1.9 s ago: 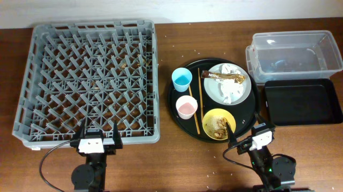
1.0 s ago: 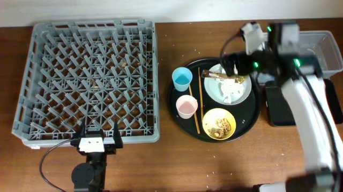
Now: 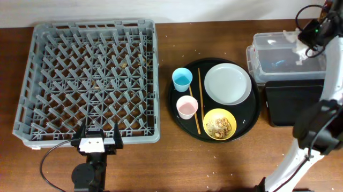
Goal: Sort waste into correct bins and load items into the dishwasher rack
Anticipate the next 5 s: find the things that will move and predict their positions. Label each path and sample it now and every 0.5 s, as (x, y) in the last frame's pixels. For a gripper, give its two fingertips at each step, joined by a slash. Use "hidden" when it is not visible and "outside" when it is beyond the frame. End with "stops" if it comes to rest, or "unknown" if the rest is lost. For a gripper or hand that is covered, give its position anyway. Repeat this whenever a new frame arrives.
crumpled white napkin: (297, 46) (290, 51) (284, 56) (280, 59) stops
brown and gold wrapper: (323, 13) (318, 30) (314, 48) (311, 59) (311, 59) (311, 59) (311, 59) hidden (311, 59) stops
yellow bowl: (219, 124) (221, 125) (223, 126) (224, 126) (224, 126) (226, 125) (247, 109) (286, 78) (294, 84) (297, 85) (260, 98)
pink cup: (187, 107) (190, 109) (193, 112) (193, 114) (193, 108) (191, 102) (188, 98) stops
wooden chopstick: (194, 107) (197, 106) (199, 106) (201, 106) (203, 106) stops
rice and nut food scraps: (219, 127) (221, 128) (223, 128) (224, 129) (224, 129) (226, 128) (248, 113) (290, 86) (291, 101) (292, 107) (292, 107)
robot's right gripper: (305, 37)/(308, 39) (220, 72)/(236, 76) (204, 119)/(214, 121) (201, 110)/(209, 111) (188, 106)/(197, 105) (205, 125)/(213, 123) (210, 112)/(210, 112) (286, 69)/(286, 69) (297, 78)/(297, 78) (307, 77)/(307, 77) (272, 80)/(272, 80)

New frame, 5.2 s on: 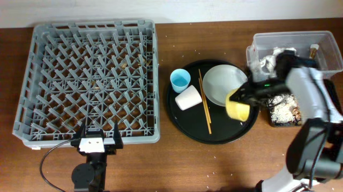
yellow bowl: (237, 106) (234, 119) stops
pink cup: (188, 98) (188, 98) (187, 92) (185, 85) (184, 79) (184, 78) (167, 77) (164, 73) (158, 77) (146, 90) (147, 90)
robot's left gripper: (85, 123)/(115, 122) (85, 123)/(115, 122) (85, 123)/(115, 122) (85, 123)/(115, 122) (97, 115)/(118, 116) (117, 121)/(127, 116) (146, 103)/(148, 82) (146, 97)/(146, 78) (150, 99)/(151, 81) (150, 99)/(151, 82) (148, 96)/(148, 85)
robot's right gripper: (230, 100)/(230, 100) (219, 120)/(226, 120) (190, 95)/(196, 92) (203, 86)/(203, 86) (193, 77)/(193, 77) (193, 77)/(193, 77) (177, 76)/(177, 76) (172, 77)/(172, 77) (167, 76)/(167, 76) (154, 90)/(154, 90) (158, 91)/(158, 91)

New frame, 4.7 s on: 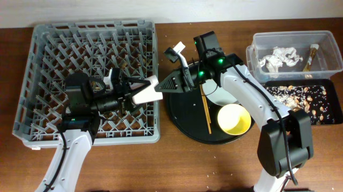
pink cup: (146, 91) (147, 90) (142, 94) (142, 104) stops
blue cup: hidden hidden (180, 81) (180, 81) (181, 80) (187, 72) (188, 57) (173, 56) (162, 57) (155, 58) (153, 58)
robot's left gripper: (149, 97)/(149, 83) (148, 95)/(148, 85) (119, 89)/(130, 79) (132, 108)/(152, 103) (119, 86)/(144, 77) (112, 89)/(136, 78) (149, 74)/(167, 66) (153, 72)/(168, 65) (157, 68)/(168, 62) (153, 65)/(160, 59) (150, 62)/(155, 58)
robot's right gripper: (156, 89)/(156, 89) (159, 91)/(157, 89) (191, 76)/(203, 77) (196, 83)/(211, 82) (184, 74)/(195, 73) (193, 78)/(194, 78) (200, 56)/(200, 56) (175, 56)/(175, 56) (166, 57)/(166, 57) (161, 61)/(161, 61) (160, 62)/(160, 62)

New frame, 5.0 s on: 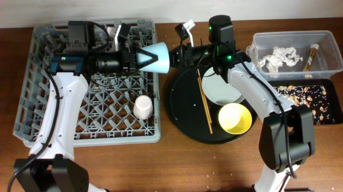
yellow bowl: (235, 118) (235, 118) (235, 118) (235, 118) (235, 118) (233, 117) (150, 45) (118, 26) (129, 26) (139, 33) (140, 41)
blue cup: (153, 58) (140, 62) (141, 74) hidden (143, 81) (143, 81) hidden (143, 81) stops
wooden chopstick: (205, 106) (205, 106) (205, 106) (205, 106) (205, 106) (205, 106) (200, 106) stops
robot's left gripper: (150, 62)/(155, 58) (130, 67)/(142, 62) (130, 85)/(149, 83) (172, 76)/(196, 78) (212, 105)/(232, 111) (223, 110)/(223, 110) (138, 43)/(138, 43) (106, 38)/(106, 38) (121, 29)/(121, 29) (132, 37)/(132, 37) (151, 46)/(161, 51)
robot's right gripper: (160, 62)/(160, 62) (183, 68)/(195, 74) (203, 78)/(225, 81) (254, 55)/(282, 65) (254, 57)/(282, 68) (252, 60)/(279, 71) stops

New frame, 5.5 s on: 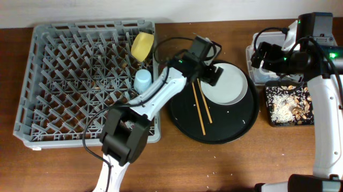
pale grey plate: (224, 84) (224, 84) (224, 84) (225, 88) hidden hidden (115, 42) stops
wooden chopstick: (198, 107) (198, 107) (198, 107) (197, 106) (197, 106) (197, 106) (197, 106) (197, 106) (192, 107) (131, 92) (121, 91)
robot's left gripper: (198, 61)/(218, 72) (197, 61)/(221, 65) (200, 75)/(215, 79) (210, 77)/(211, 77) (141, 15)/(141, 15) (90, 24)/(90, 24) (98, 30)/(116, 36) (185, 75)/(197, 77) (195, 91)/(195, 91) (125, 59)/(125, 59) (126, 57)/(143, 58)

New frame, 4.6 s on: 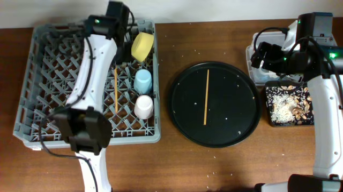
wooden chopstick: (116, 88) (123, 91) (127, 93) stops
wooden chopstick: (206, 97) (206, 97) (206, 97) (191, 84) (121, 77) (122, 84) (122, 90) stops
robot's left gripper: (116, 61)/(116, 61) (154, 59)/(171, 60) (205, 93)/(216, 96) (196, 84)/(196, 84) (122, 72)/(122, 72) (94, 59)/(126, 59) (93, 61)/(127, 60) (94, 61)/(127, 60) (94, 61)/(127, 60) (89, 55)/(124, 53) (75, 127)/(104, 119)
robot's right gripper: (252, 58)/(279, 68) (252, 58)/(279, 69) (252, 58)/(279, 69) (252, 58)/(279, 69) (252, 58)/(279, 69) (252, 58)/(279, 69) (254, 55)/(283, 64) (234, 111)/(262, 106) (231, 120)/(258, 114) stops

